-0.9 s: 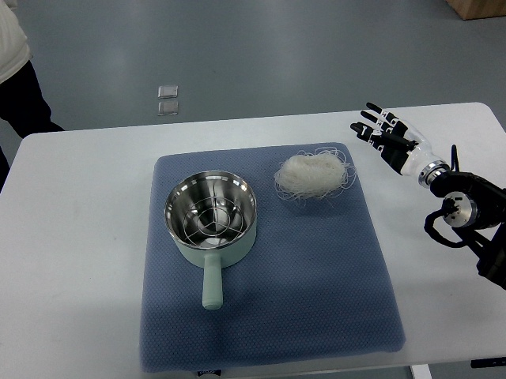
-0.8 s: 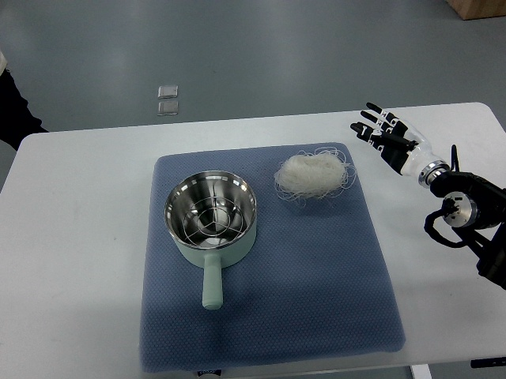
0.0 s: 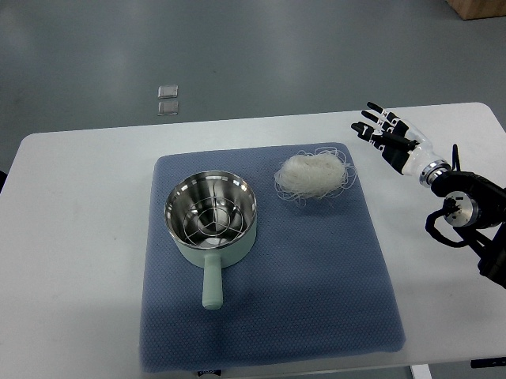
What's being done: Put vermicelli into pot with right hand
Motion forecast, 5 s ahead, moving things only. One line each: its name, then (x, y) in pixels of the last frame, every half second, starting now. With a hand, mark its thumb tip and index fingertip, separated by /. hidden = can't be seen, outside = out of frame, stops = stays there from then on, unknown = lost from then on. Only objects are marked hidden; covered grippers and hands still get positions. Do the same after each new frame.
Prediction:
white vermicelli bundle: (313, 174) (313, 174) (313, 174) (313, 174) (313, 175) (306, 169) (283, 137) (244, 147) (226, 194) (218, 205) (218, 206)
right robot hand: (353, 126)/(368, 103) (341, 140)/(344, 104) (329, 154)/(321, 104) (322, 179)/(294, 135) (329, 193)/(297, 153) (329, 181)/(304, 143) (307, 148)/(284, 109) (270, 155)/(241, 115) (255, 191)/(218, 159) (248, 191)/(203, 157) (277, 144)/(259, 101)

